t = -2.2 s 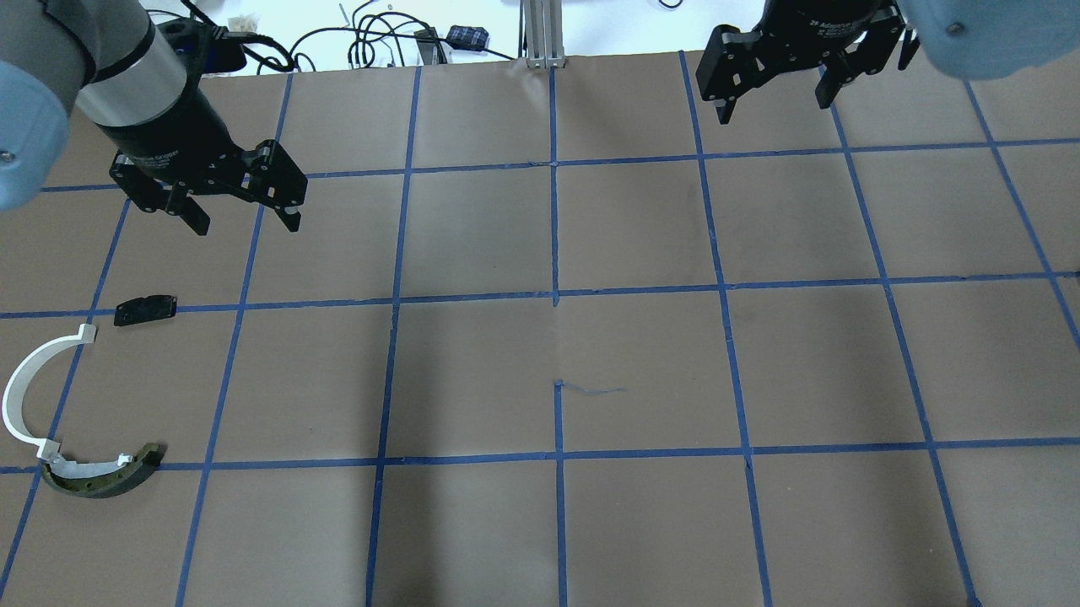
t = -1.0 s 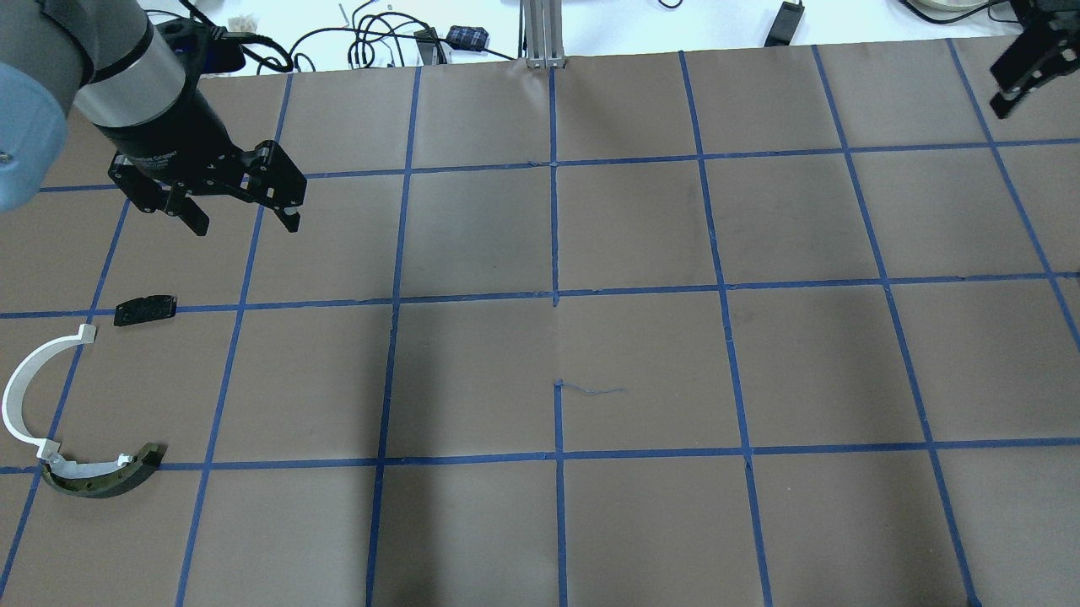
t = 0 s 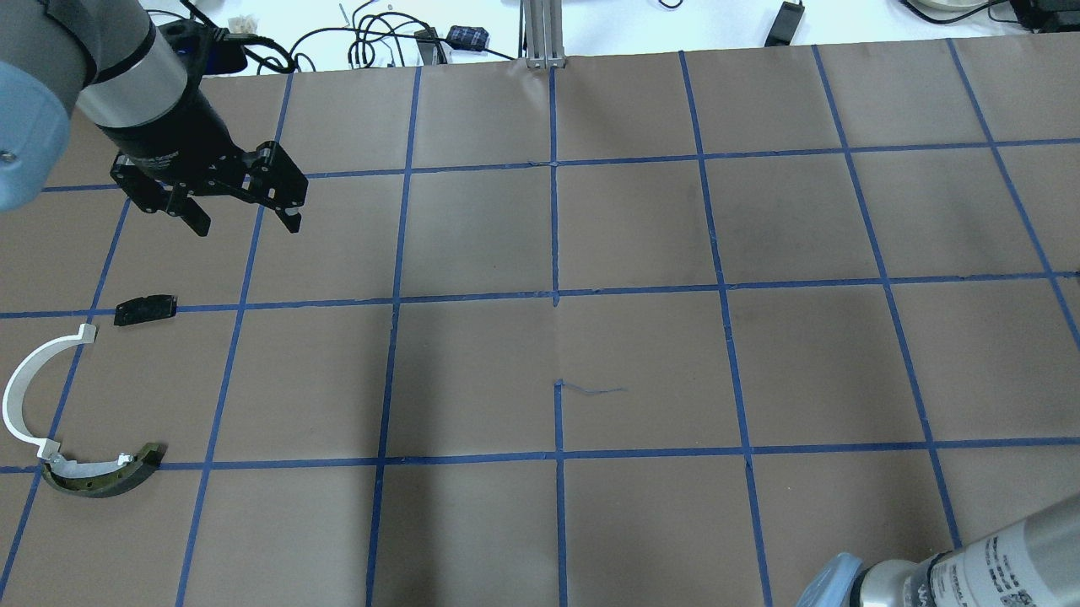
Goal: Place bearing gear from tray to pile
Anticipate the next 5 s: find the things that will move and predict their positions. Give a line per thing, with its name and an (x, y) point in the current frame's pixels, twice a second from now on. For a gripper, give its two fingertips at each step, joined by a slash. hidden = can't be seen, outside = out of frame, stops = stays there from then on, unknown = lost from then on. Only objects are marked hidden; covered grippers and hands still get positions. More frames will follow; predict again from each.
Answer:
robot's right gripper: outside outside outside outside outside outside outside outside (965, 212)/(984, 206) (667, 280)/(685, 277) (538, 345)/(554, 345)

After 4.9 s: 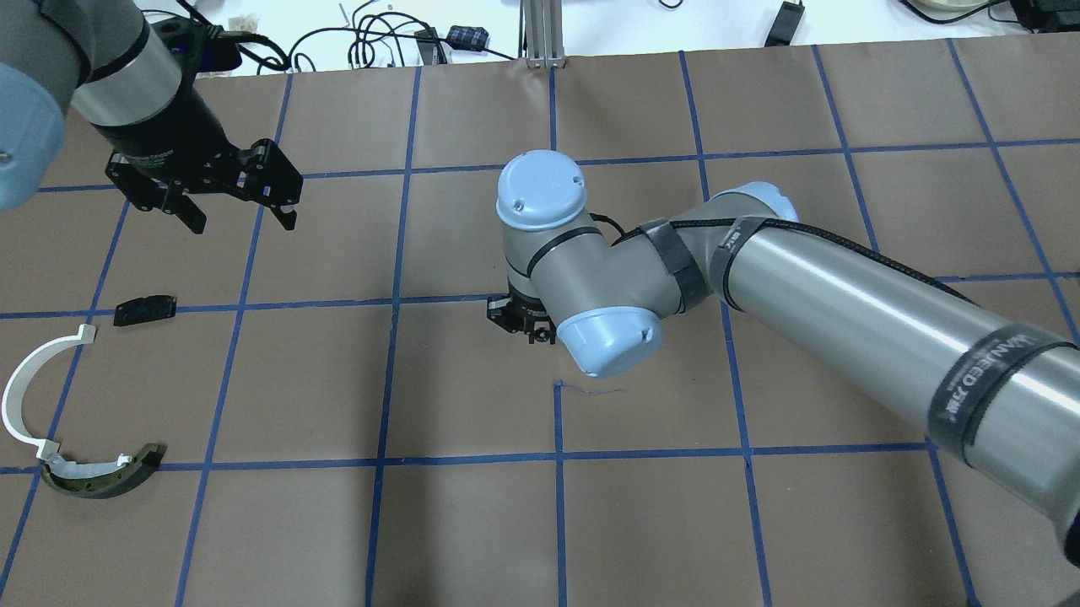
robot's left gripper: (208, 227)/(289, 221) (212, 237)/(292, 230) (290, 247)/(363, 243) (422, 267)/(486, 267) (488, 298)/(547, 301) (495, 321)/(551, 325) (497, 333)/(545, 337) (501, 339)/(541, 343) (503, 341)/(542, 344) (509, 342)/(538, 344) (515, 336)/(529, 337)
robot's right gripper: (543, 341)/(559, 340) (539, 332)/(574, 332) (678, 225)/(745, 209) (920, 191)/(984, 162) outside outside outside outside outside outside outside

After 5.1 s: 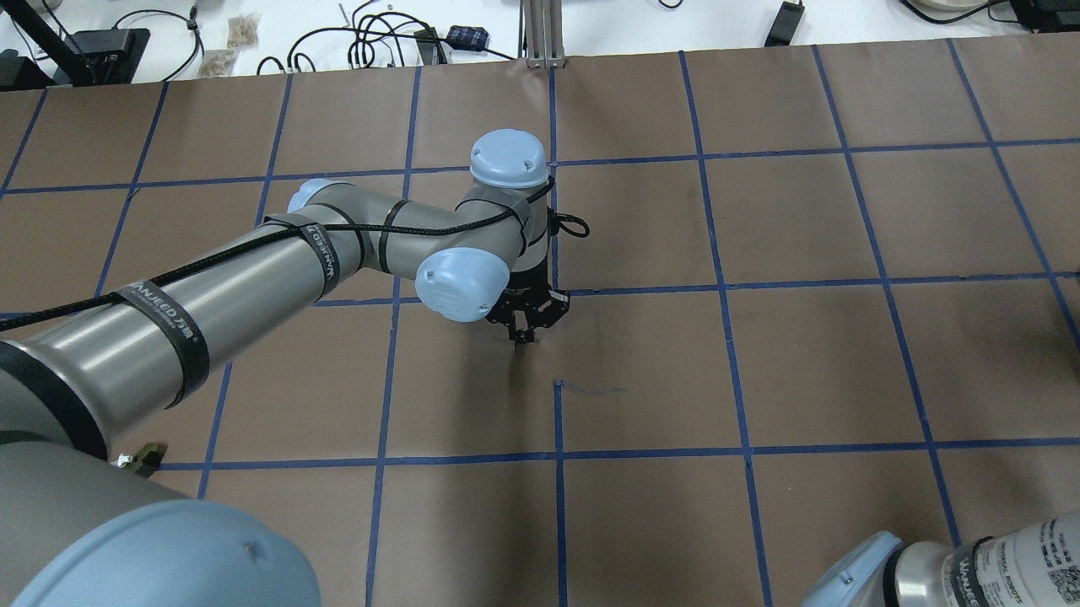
small black bearing gear: (521, 336) (412, 282) (259, 273) (150, 310) (99, 341) (108, 352) (114, 361) stops
robot's left gripper: (512, 333)/(526, 334) (413, 285)/(428, 285) (227, 278)/(243, 278) (111, 327)/(127, 326) (95, 352)/(110, 351) (106, 361)/(120, 361) (103, 366)/(118, 365) (81, 362)/(132, 360) (122, 282)/(181, 281) (289, 234)/(348, 231) (419, 282)/(479, 276)
robot's right gripper: outside outside (1037, 275)/(1042, 267) (804, 252)/(812, 247) (595, 331)/(605, 329) (515, 357)/(525, 356) (504, 301)/(552, 300) (617, 198)/(690, 192) (691, 159)/(782, 148) (732, 163)/(822, 148) (759, 197)/(846, 186)

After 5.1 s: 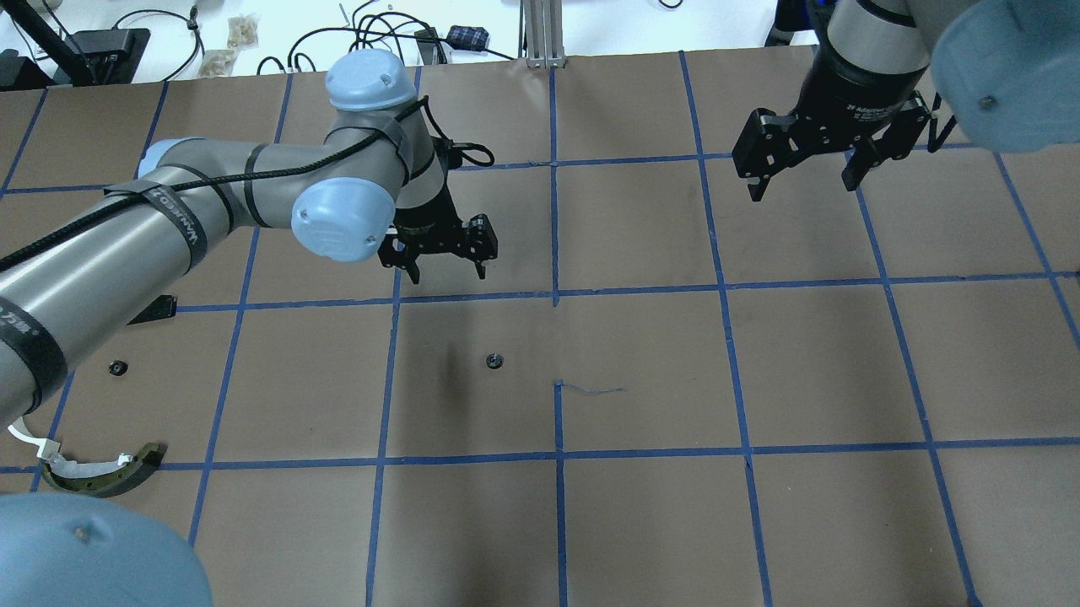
small black bearing gear: (493, 361) (493, 361) (493, 361) (493, 361) (490, 362) (451, 333) (409, 301) (305, 314) (199, 328) (120, 341) (127, 352)
robot's left gripper: (428, 290)/(487, 284) (450, 336)/(509, 330) (457, 350)/(508, 346) (464, 355)/(504, 352) (466, 356)/(500, 354) (474, 348)/(488, 347) (409, 299)/(423, 298) (262, 278)/(276, 277) (164, 301)/(178, 301) (117, 346)/(130, 345) (127, 363)/(140, 362)

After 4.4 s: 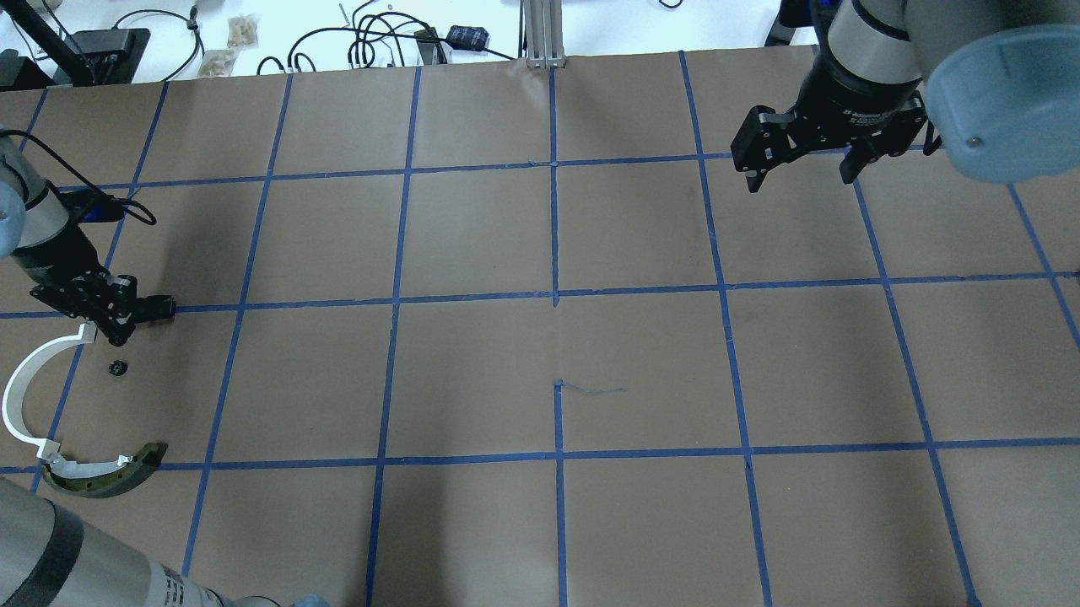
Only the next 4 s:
small black bearing gear: (118, 339) (125, 349) (132, 359) stops
robot's left gripper: (120, 336)/(133, 336) (125, 361)/(138, 361) (128, 365)/(141, 364) (122, 366)/(143, 365) (106, 356)/(152, 354) (130, 283)/(189, 282) (174, 207)/(243, 209) (228, 203)/(305, 201) (235, 224)/(317, 219)

